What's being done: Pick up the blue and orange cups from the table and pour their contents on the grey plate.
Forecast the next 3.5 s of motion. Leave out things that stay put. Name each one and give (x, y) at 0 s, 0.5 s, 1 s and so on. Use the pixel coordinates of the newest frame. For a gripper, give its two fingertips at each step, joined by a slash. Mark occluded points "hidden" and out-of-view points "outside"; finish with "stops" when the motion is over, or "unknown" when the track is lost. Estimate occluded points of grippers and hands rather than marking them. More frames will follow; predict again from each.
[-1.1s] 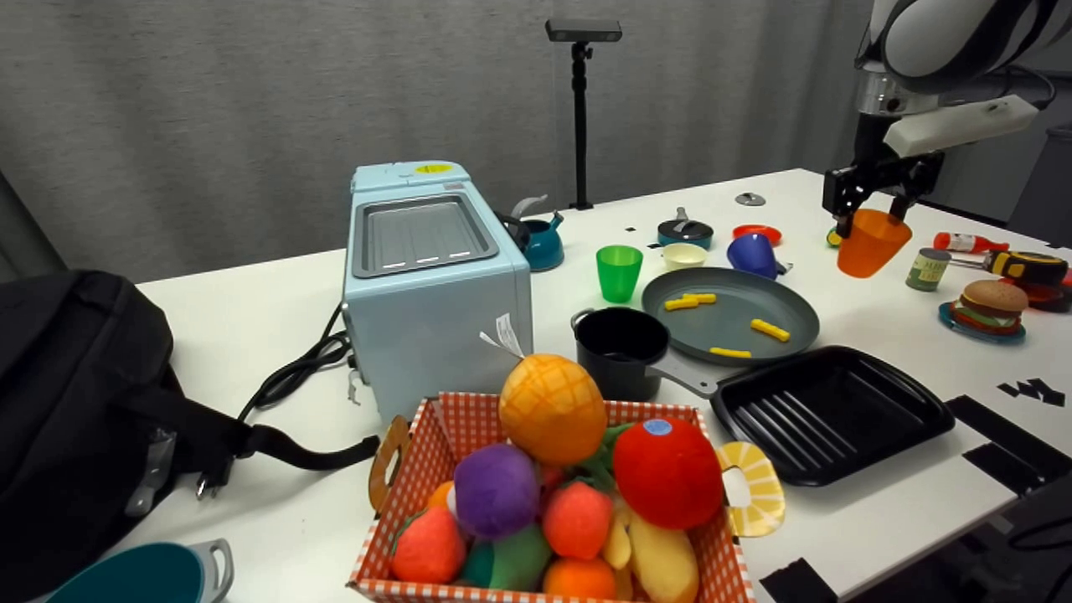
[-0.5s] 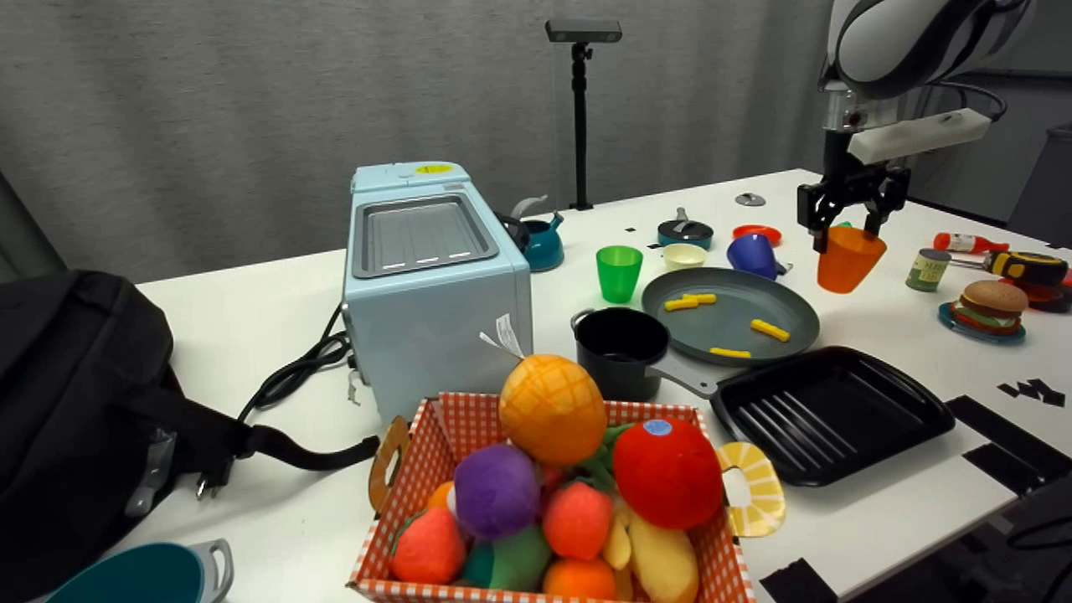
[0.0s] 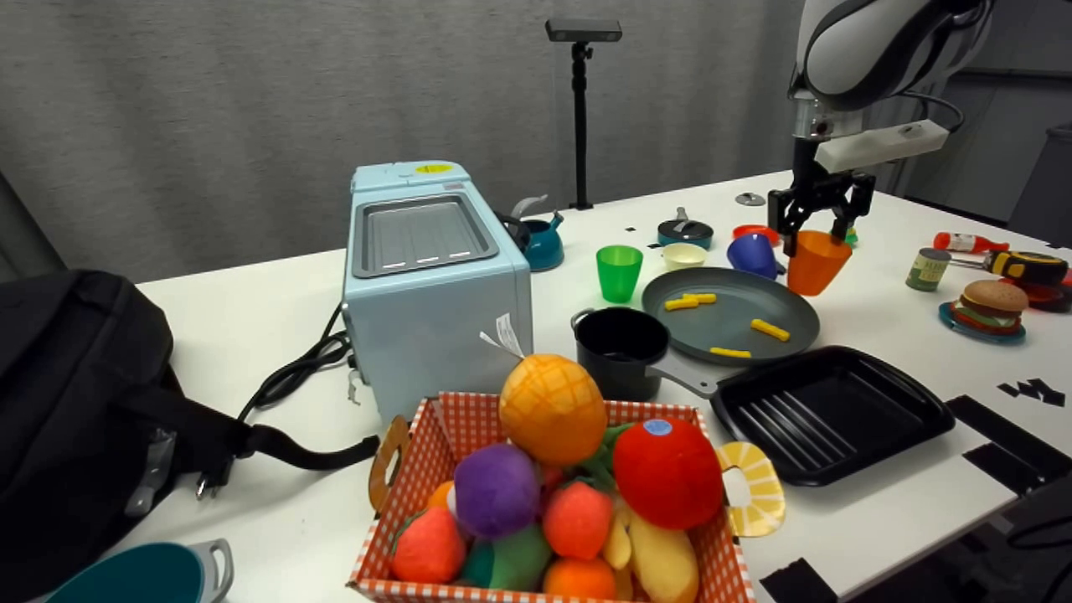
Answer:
gripper: (836, 245)/(793, 255) (825, 250)/(784, 260) (821, 245)/(780, 254) (827, 239)/(786, 248) (834, 249)/(792, 259) (841, 248)/(788, 260) (841, 205)/(788, 216) (868, 152)/(816, 164)

